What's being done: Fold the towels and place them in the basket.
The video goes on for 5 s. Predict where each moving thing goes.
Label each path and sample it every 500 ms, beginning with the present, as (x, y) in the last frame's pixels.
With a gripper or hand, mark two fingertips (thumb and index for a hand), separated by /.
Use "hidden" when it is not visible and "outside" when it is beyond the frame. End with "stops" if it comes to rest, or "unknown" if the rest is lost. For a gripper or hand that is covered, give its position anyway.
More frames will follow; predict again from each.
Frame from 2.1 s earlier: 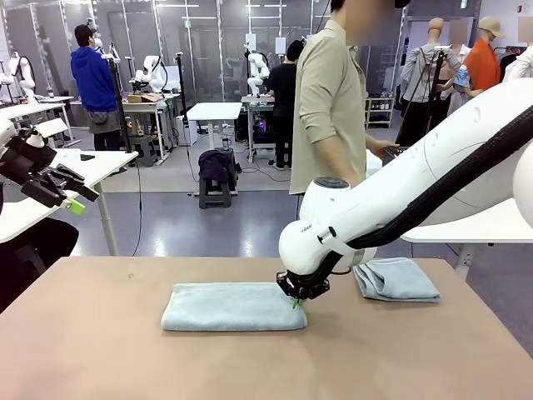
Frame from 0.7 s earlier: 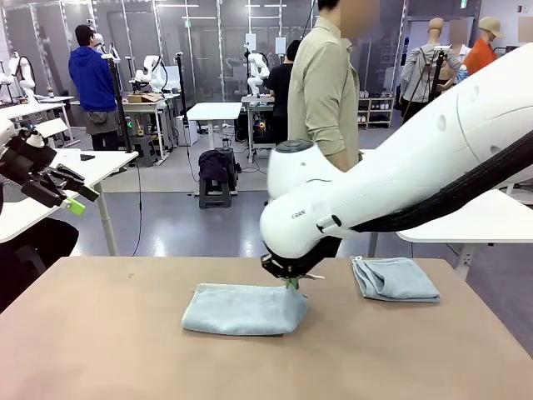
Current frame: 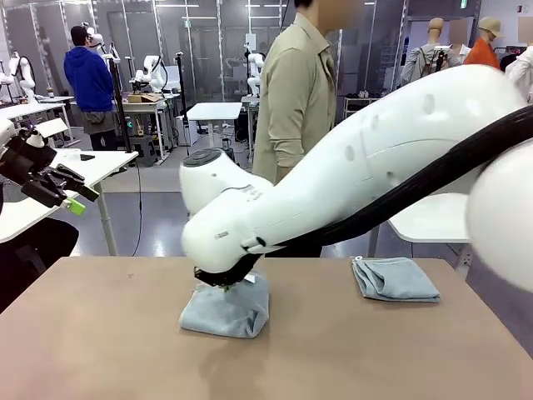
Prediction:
hand on the left: (296, 208)/(291, 219) (290, 205)/(286, 216) (285, 204)/(281, 215) (275, 204)/(271, 214) (270, 199)/(267, 208) (251, 200)/(248, 209) (227, 204)/(224, 212) (217, 206)/(214, 213) (229, 207)/(228, 215) (245, 212)/(243, 220) (250, 214)/(247, 222)
hand on the right: outside outside outside outside outside outside outside (301, 208)/(305, 214) (312, 215)/(315, 222) (331, 219)/(333, 226) (336, 221)/(338, 228)
robot's right gripper: (230, 292)/(228, 292) (207, 289)/(206, 289) (202, 294)/(201, 294) (198, 298)/(193, 298) (206, 294)/(182, 293) (211, 287)/(180, 284) (244, 258)/(210, 254) (277, 214)/(240, 209) (274, 225)/(237, 219) stops

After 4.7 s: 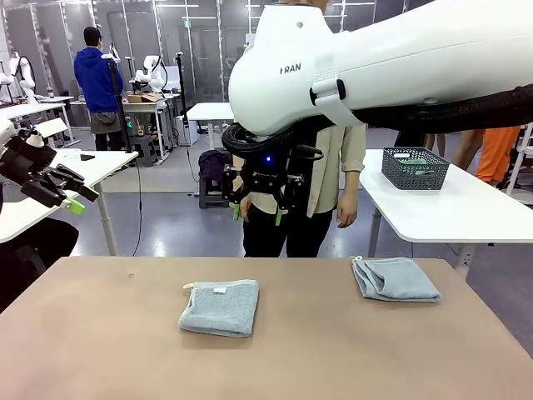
light blue towel with white tag: (220, 308) (220, 308) (220, 308) (220, 308) (220, 308) (220, 308) (220, 308) (219, 309) (218, 309) (225, 305) (247, 292)
hand on the left: (251, 214)/(248, 223) (249, 214)/(247, 222) (232, 212)/(231, 220) (227, 215)/(225, 223) stops
hand on the right: (338, 220)/(341, 227) (335, 221)/(336, 228) (321, 223)/(323, 229) (324, 222)/(327, 229) (318, 222)/(321, 229) (312, 221)/(315, 229) stops
robot's right gripper: (275, 221)/(238, 215) (274, 224)/(237, 218) (273, 269)/(240, 261) (275, 299)/(244, 287) (271, 313)/(242, 300) (265, 316)/(235, 306) (262, 315)/(235, 307) (249, 315)/(240, 312) (246, 313)/(244, 312) (247, 307)/(246, 307) (265, 269)/(263, 269)

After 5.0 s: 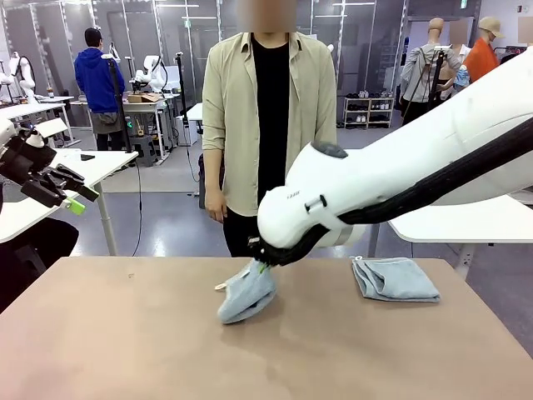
light blue towel with white tag: (247, 292) (282, 268) (299, 261) (299, 261) (310, 253) (329, 242) (354, 236) (366, 242) (372, 246) (383, 251) (393, 258)
hand on the left: (226, 216)/(222, 223) (227, 216)/(224, 223) (228, 216)/(226, 223) (229, 216)/(227, 224) (230, 217)/(227, 224) (230, 217)/(227, 224) (231, 217)/(228, 224) (232, 217)/(229, 224) (233, 217)/(230, 223) (234, 217)/(231, 224) (240, 217)/(237, 224)
hand on the right: (310, 220)/(312, 227) (310, 220)/(313, 227) (311, 220)/(313, 227) (311, 220)/(313, 227) (311, 220)/(314, 227) (312, 220)/(314, 227) (312, 221)/(316, 227) (314, 222)/(316, 228) (314, 222)/(317, 228) (318, 222)/(321, 229) (326, 222)/(328, 229)
robot's right gripper: (265, 269)/(263, 269) (290, 238)/(288, 237) (304, 230)/(302, 230) (303, 231)/(301, 230) (309, 224)/(307, 223) (331, 212)/(330, 212) (357, 212)/(355, 211) (369, 217)/(368, 217) (377, 224)/(375, 223) (393, 231)/(391, 230) (415, 237)/(403, 235)

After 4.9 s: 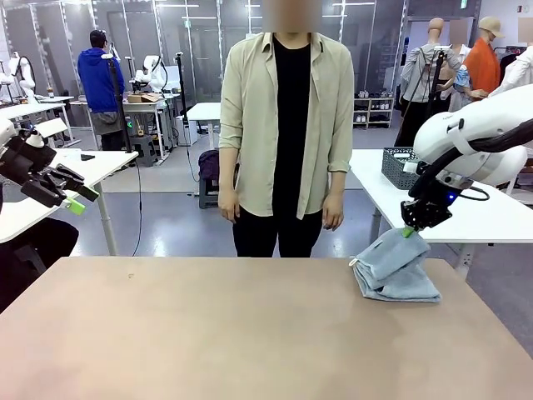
light blue towel with white tag: (391, 255) (397, 270) (399, 276) (399, 276) (399, 276) (399, 276) (399, 276) (392, 265) (390, 229) (389, 188) (410, 143)
light blue towel: (395, 280) (395, 280) (395, 280) (395, 280) (395, 280) (395, 280) (395, 280) (389, 273) (387, 238) (386, 195) (409, 150)
hand on the left: (238, 217)/(235, 223) (248, 218)/(244, 226) (245, 225)/(241, 232) (234, 235)/(231, 243) (253, 240)/(251, 249) (292, 240)/(292, 251) (340, 245)/(334, 259) (357, 257)/(349, 272) (369, 225)/(367, 240) (382, 183)/(388, 198) (413, 150)/(409, 159)
hand on the right: (323, 223)/(326, 229) (336, 221)/(337, 227) (331, 221)/(332, 228) (320, 223)/(322, 229) (348, 227)/(349, 235) (399, 232)/(400, 243) (421, 248)/(427, 261) (402, 242)/(410, 251) (384, 211)/(396, 216) (366, 174)/(386, 176) (382, 139)/(395, 135)
robot's left gripper: (83, 211)/(96, 197) (83, 211)/(96, 197) (83, 211)/(96, 197) (83, 211)/(96, 197) (83, 211)/(96, 197) (83, 211)/(96, 197) (83, 211)/(96, 197) (82, 210)/(95, 197) (30, 175)/(32, 186) (25, 110)/(28, 149) outside/(6, 116)
robot's right gripper: (412, 236)/(403, 234) (425, 236)/(402, 233) (444, 224)/(412, 221) (484, 185)/(440, 180) (529, 155)/(477, 148) (530, 166)/(478, 159) (531, 170)/(480, 163) (525, 168)/(474, 158) outside/(505, 87) outside outside

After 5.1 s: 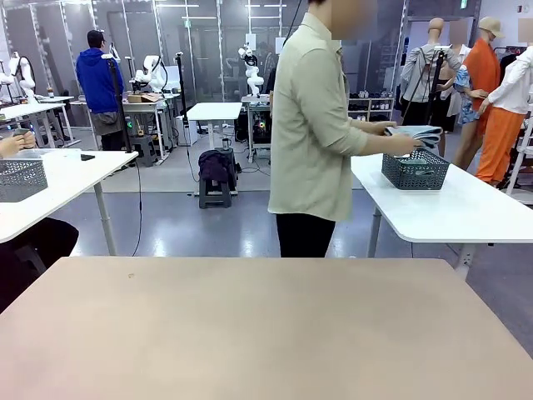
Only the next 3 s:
light blue towel with white tag: (415, 133) (416, 160) stops
light blue towel: (414, 141) (415, 169) stops
hand on the left: (421, 143)/(414, 151) (400, 162)/(395, 171) (370, 191)/(359, 199) (347, 214)/(331, 222) (354, 217)/(340, 225) (351, 208)/(346, 218) (324, 239)/(321, 250)
hand on the right: (386, 131)/(397, 126) (395, 151)/(405, 156) (374, 157)/(381, 162) (357, 162)/(361, 168) outside outside outside
robot's left gripper: outside/(7, 118) (0, 95)/(13, 131) outside outside stops
robot's right gripper: outside outside outside (528, 140)/outside stops

